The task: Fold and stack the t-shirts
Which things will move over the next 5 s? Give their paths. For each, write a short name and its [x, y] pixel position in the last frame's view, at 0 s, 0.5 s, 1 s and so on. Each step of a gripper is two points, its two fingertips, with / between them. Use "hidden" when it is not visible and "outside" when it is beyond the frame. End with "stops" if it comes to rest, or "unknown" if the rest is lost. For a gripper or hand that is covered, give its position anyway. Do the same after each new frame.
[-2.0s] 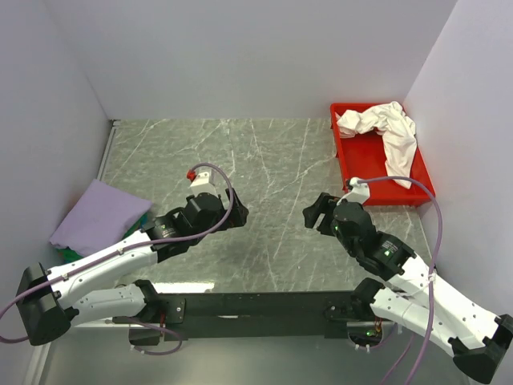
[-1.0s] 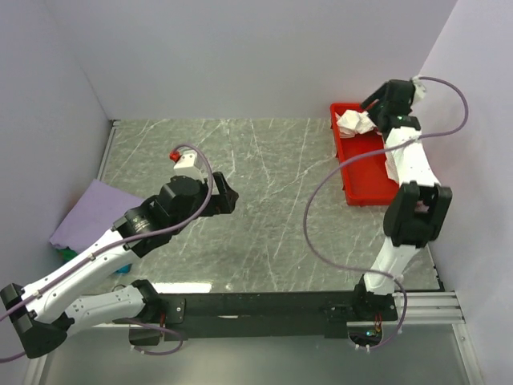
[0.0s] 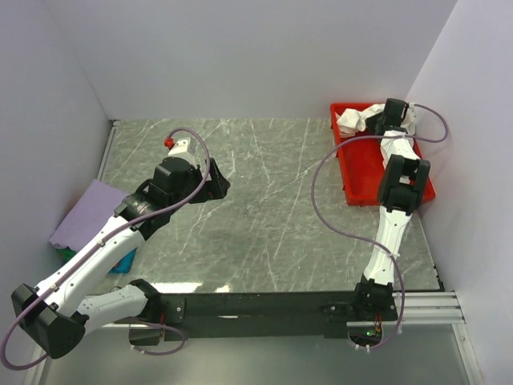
white t-shirt with red Coca-Cola print: [386, 134] [365, 124] [333, 113] [304, 109] [280, 175] [278, 202] stops
robot's left gripper: [202, 186]/[228, 183] [204, 187]/[230, 184] [203, 183]/[229, 180] [200, 184]/[225, 180] [202, 203]/[225, 198] [231, 241]/[246, 238] [258, 242]/[270, 241] [261, 244]/[270, 244] [265, 244]/[265, 244] [259, 249]/[259, 249] [258, 246]/[258, 246]
robot's right gripper: [367, 121]/[368, 122] [373, 109]/[373, 109] [341, 69]/[341, 69] [334, 17]/[334, 17] [305, 79]/[319, 85] [288, 198]/[300, 199] [294, 208]/[306, 210] [288, 205]/[301, 206] [272, 195]/[285, 196] [261, 197]/[273, 198] [276, 196]/[276, 196]

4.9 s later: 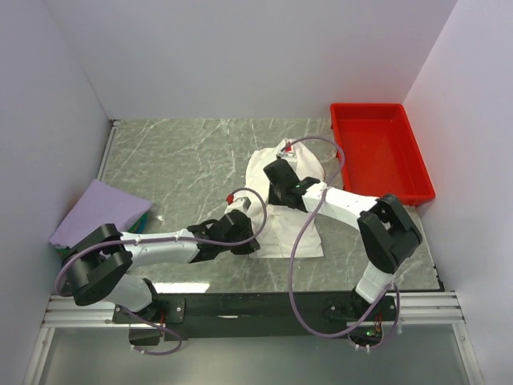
white t-shirt with red Coca-Cola print: [281, 202] [274, 204] [265, 169] [263, 166] [258, 171] [247, 101] [241, 111] [239, 164] [235, 172] [232, 177] [232, 178]
robot's left gripper: [259, 246]/[259, 246] [233, 225]/[233, 225] [182, 147]/[182, 147] [135, 127]/[135, 127] [138, 82]/[138, 82] [135, 28]/[135, 28] [135, 85]/[135, 85] [149, 212]/[149, 212] [145, 215]/[145, 215] stops
robot's right gripper: [274, 197]/[274, 197] [315, 172]/[315, 172] [361, 114]/[361, 114] [400, 113]/[400, 113] [375, 75]/[375, 75] [337, 18]/[337, 18] [343, 91]/[343, 91] [313, 232]/[319, 236] [306, 175]/[316, 180] [297, 192]/[309, 195] [305, 212]/[305, 212]

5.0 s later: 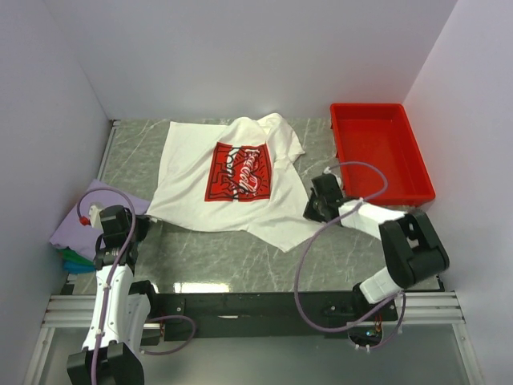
white t-shirt with red Coca-Cola print: [232, 178] [244, 184] [249, 192] [253, 196] [247, 202] [247, 202] [247, 202] [243, 201] [240, 201] stops
robot's left gripper: [147, 216]/[147, 216] [148, 218]/[148, 218] [153, 223]/[153, 223] [155, 222]/[155, 222] [145, 224]/[153, 205] [167, 179]/[176, 163] [186, 159]/[193, 148] [175, 159]/[181, 147] [166, 162]/[171, 149] [163, 164]/[168, 151] [156, 169]/[162, 155]
robot's right gripper: [306, 214]/[306, 214] [316, 235]/[316, 235] [329, 243]/[329, 243] [336, 236]/[336, 236] [328, 229]/[338, 235] [309, 176]/[320, 182] [307, 160]/[317, 165] [305, 164]/[314, 169] [304, 158]/[312, 162] [306, 158]/[312, 161] [311, 160]/[316, 162]

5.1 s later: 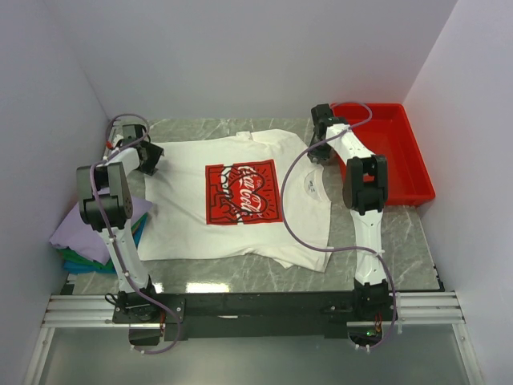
robot's left gripper: [156, 169]/[162, 156] [157, 169]/[163, 156] [161, 168]/[168, 156] [161, 168]/[168, 155] [167, 162]/[174, 150] [169, 155]/[177, 143] [170, 152]/[181, 136] [164, 188]/[173, 174] [156, 215]/[163, 202] [150, 248]/[155, 235] [149, 257]/[154, 242]
robot's right gripper: [313, 161]/[318, 162] [318, 163]/[324, 164] [285, 135]/[291, 137] [282, 147]/[287, 151] [290, 138]/[297, 145] [296, 133]/[304, 140] [302, 133]/[310, 139] [304, 172]/[313, 177] [313, 214]/[322, 219] [322, 226]/[330, 231] [322, 230]/[331, 235]

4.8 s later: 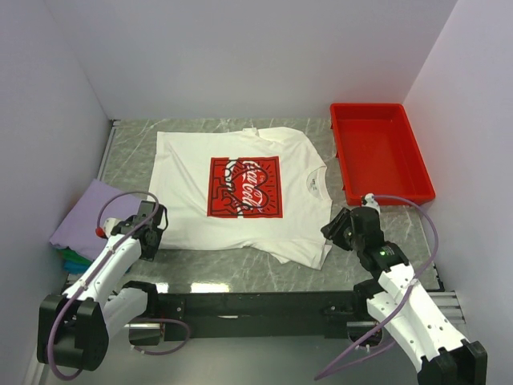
white t-shirt with red Coca-Cola print: [240, 193] [240, 193] [240, 193] [240, 193] [240, 193] [239, 193] [239, 192] [238, 192] [238, 192] [239, 190] [243, 180]
robot's left gripper: [149, 253]/[154, 239] [148, 255]/[149, 250] [148, 242]/[148, 242] [144, 239]/[146, 233] [151, 248]/[156, 237] [152, 247]/[153, 244] [144, 231]/[144, 231] [146, 229]/[146, 229] [148, 228]/[148, 228] [149, 226]/[149, 226] [156, 193]/[156, 193]
robot's right gripper: [322, 229]/[331, 234] [323, 229]/[332, 235] [317, 234]/[331, 243] [314, 246]/[327, 255] [313, 242]/[326, 251] [313, 241]/[326, 248] [312, 243]/[325, 251] [312, 256]/[322, 263] [306, 260]/[311, 263] [314, 238]/[314, 238] [320, 209]/[320, 209]

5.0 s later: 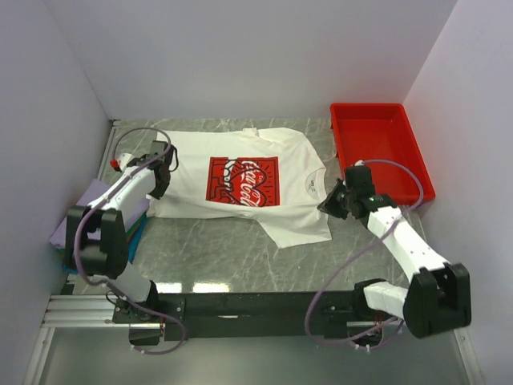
white t-shirt with red Coca-Cola print: [243, 180] [242, 176] [241, 174] [242, 175] [245, 176] [249, 176] [253, 177] stops
robot's left gripper: [156, 192]/[156, 192] [157, 181]/[157, 181] [159, 175]/[160, 175] [153, 179]/[162, 166] [165, 190]/[175, 178] [164, 191]/[173, 178] [163, 202]/[173, 190] [160, 211]/[167, 203] [162, 215]/[166, 210] [157, 215]/[157, 215] [153, 227]/[156, 222]
robot's right gripper: [319, 207]/[319, 207] [315, 190]/[315, 190] [315, 190]/[315, 190] [304, 183]/[318, 190] [289, 198]/[303, 204] [308, 202]/[322, 209] [322, 202]/[336, 209] [322, 202]/[336, 209] [311, 200]/[326, 206] [309, 208]/[324, 214] [313, 207]/[327, 213]

